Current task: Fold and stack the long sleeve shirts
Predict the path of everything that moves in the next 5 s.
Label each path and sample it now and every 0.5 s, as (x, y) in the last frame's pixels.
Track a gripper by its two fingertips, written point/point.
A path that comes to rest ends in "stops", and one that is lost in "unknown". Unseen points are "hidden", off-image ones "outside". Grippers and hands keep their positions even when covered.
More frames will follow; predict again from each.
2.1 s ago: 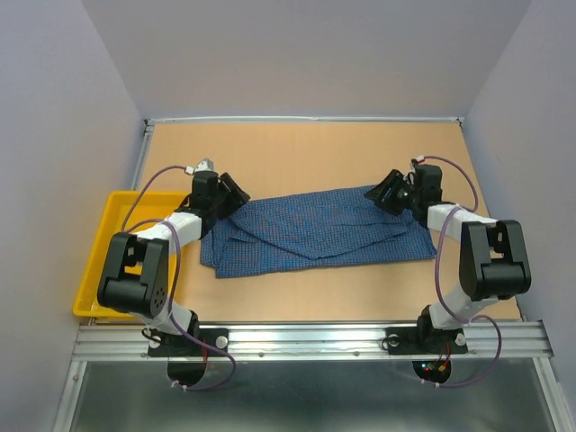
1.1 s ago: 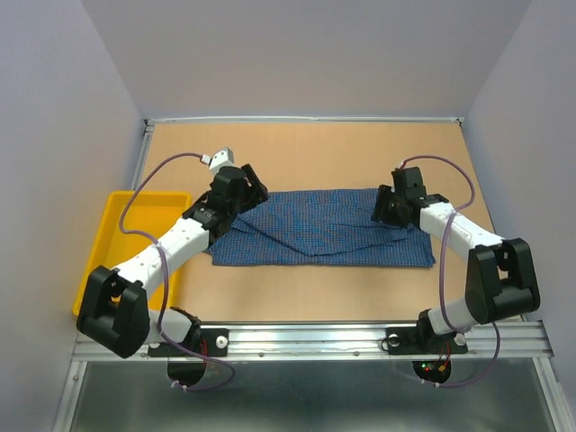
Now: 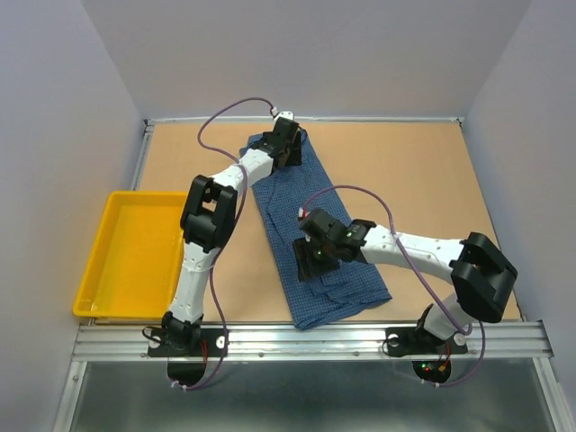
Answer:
blue checked long sleeve shirt: (313, 231) (313, 231) (313, 229) (302, 220) (302, 220) (302, 220) (302, 220) (302, 221) (302, 224) (301, 216) (298, 190)
robot's left gripper: (275, 159)/(294, 159) (259, 160)/(278, 157) (266, 186)/(284, 185) (267, 167)/(285, 165) (239, 161)/(265, 156) (235, 264)/(256, 255) (250, 291)/(269, 281) (261, 300)/(277, 294) (270, 305)/(270, 305) (281, 282)/(281, 282) (267, 199)/(267, 199)
robot's right gripper: (300, 277)/(316, 272) (331, 235)/(338, 234) (335, 266)/(340, 265) (314, 267)/(320, 266) (331, 225)/(353, 226) (346, 261)/(369, 267) (347, 283)/(364, 291) (343, 287)/(353, 291) (350, 294)/(350, 294) (342, 253)/(342, 253) (326, 194)/(326, 194)

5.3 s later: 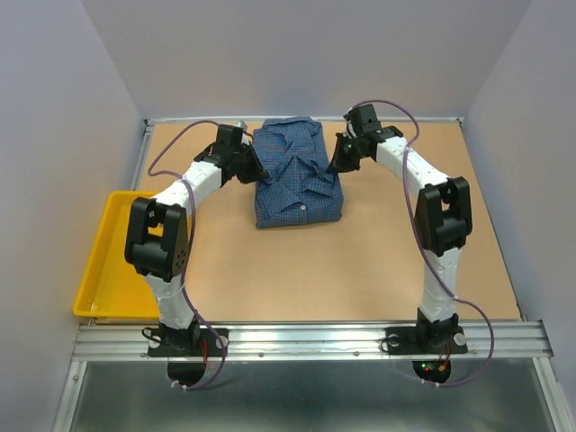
blue checked long sleeve shirt: (296, 174) (295, 170) (295, 169) (295, 169) (295, 169) (304, 199) (303, 216) stops
robot's left gripper: (267, 175)/(267, 175) (261, 165)/(269, 161) (239, 148)/(260, 138) (246, 215)/(266, 204) (258, 210)/(266, 206) (269, 254)/(277, 251) (249, 249)/(272, 241) (251, 253)/(273, 245) (251, 256)/(274, 247) (252, 256)/(275, 248) (245, 254)/(266, 244)
robot's right gripper: (328, 172)/(328, 172) (318, 160)/(327, 163) (328, 137)/(348, 137) (331, 198)/(347, 201) (328, 206)/(334, 208) (342, 248)/(343, 248) (341, 221)/(354, 224) (332, 218)/(349, 228) (325, 216)/(340, 226) (304, 198)/(318, 207) (289, 188)/(304, 186)

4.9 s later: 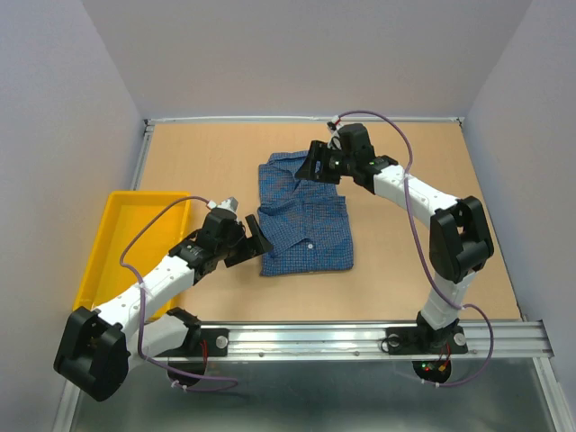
robot's left gripper: (249, 255)/(271, 246) (237, 262)/(254, 251) (238, 264)/(255, 254) (239, 264)/(256, 253) (240, 264)/(257, 253) (245, 245)/(262, 236) (275, 212)/(283, 207) (277, 207)/(286, 203) (267, 192)/(279, 187) (272, 198)/(280, 195) (275, 202)/(295, 196)
robot's right gripper: (294, 177)/(309, 179) (271, 239)/(281, 229) (274, 256)/(280, 247) (279, 241)/(280, 240) (292, 201)/(297, 197) (315, 189)/(326, 185) (328, 186)/(332, 186) (328, 203)/(329, 203) (295, 186)/(301, 186) (298, 209)/(302, 211) (308, 204)/(315, 205)

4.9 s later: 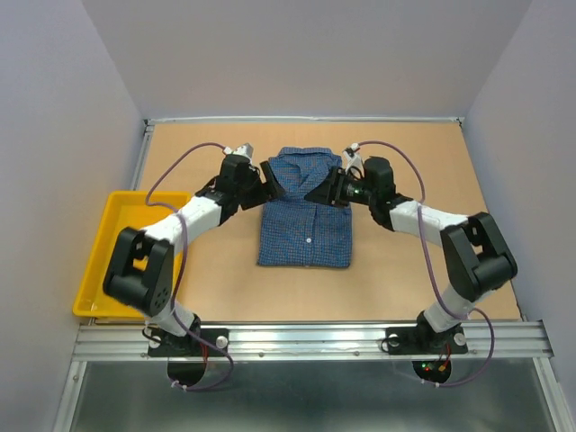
blue checked long sleeve shirt: (305, 209) (305, 209) (304, 208) (304, 208) (303, 208) (303, 208) (305, 209) (311, 214) (316, 219) (322, 230) (322, 232)
robot's left gripper: (264, 200)/(285, 192) (274, 262)/(284, 258) (260, 257)/(268, 251) (272, 232)/(275, 231) (259, 227)/(263, 224) (269, 210)/(273, 208) (256, 211)/(267, 204) (247, 245)/(266, 233) (258, 232)/(267, 228) (222, 179)/(245, 167) (238, 253)/(260, 240)
robot's right gripper: (304, 198)/(312, 200) (321, 252)/(324, 253) (327, 252)/(329, 252) (317, 236)/(319, 237) (322, 217)/(325, 218) (332, 204)/(334, 206) (342, 193)/(354, 195) (325, 240)/(334, 237) (310, 269)/(316, 265) (266, 261)/(276, 255) (308, 229)/(327, 223)

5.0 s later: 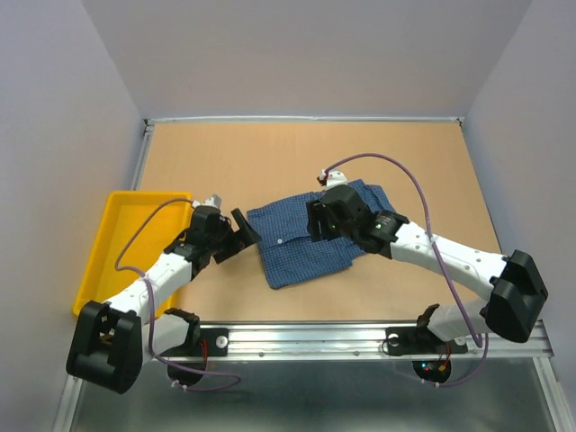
blue checked long sleeve shirt: (322, 232) (322, 232) (322, 232) (323, 231) (323, 232) (324, 232) (323, 233) (322, 234) (318, 235) (310, 236) (301, 238)
robot's left gripper: (237, 248)/(258, 236) (257, 255)/(274, 243) (265, 252)/(267, 251) (271, 243)/(272, 243) (272, 245)/(272, 244) (267, 250)/(277, 241) (256, 252)/(270, 233) (261, 256)/(274, 238) (266, 249)/(268, 246) (258, 238)/(262, 235) (254, 240)/(258, 237)
robot's right gripper: (307, 228)/(325, 222) (313, 244)/(335, 235) (300, 258)/(320, 246) (278, 277)/(300, 258) (271, 283)/(291, 265) (284, 270)/(284, 270) (281, 272)/(281, 272) (280, 273)/(280, 273) (279, 275)/(279, 274) (287, 232)/(296, 229) (304, 220)/(308, 220)

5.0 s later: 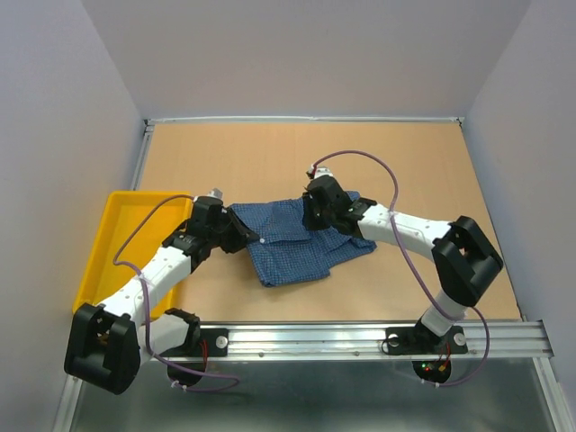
blue checked long sleeve shirt: (301, 238) (297, 238) (291, 238) (291, 237) (297, 237) (303, 240) (305, 242) (305, 242) (316, 239) stops
robot's left gripper: (254, 240)/(258, 237) (253, 227)/(257, 224) (261, 211)/(265, 209) (265, 209)/(270, 207) (272, 208)/(277, 207) (295, 218)/(300, 218) (310, 227)/(316, 228) (311, 226)/(316, 226) (315, 221)/(321, 221) (316, 224)/(322, 224) (323, 228)/(328, 228)
robot's right gripper: (304, 220)/(308, 220) (286, 237)/(286, 237) (257, 239)/(258, 239) (266, 234)/(275, 235) (309, 221)/(316, 223) (311, 231)/(315, 232) (308, 230)/(312, 231) (308, 230)/(313, 231) (316, 222)/(322, 224) (335, 225)/(335, 225) (331, 227)/(331, 227)

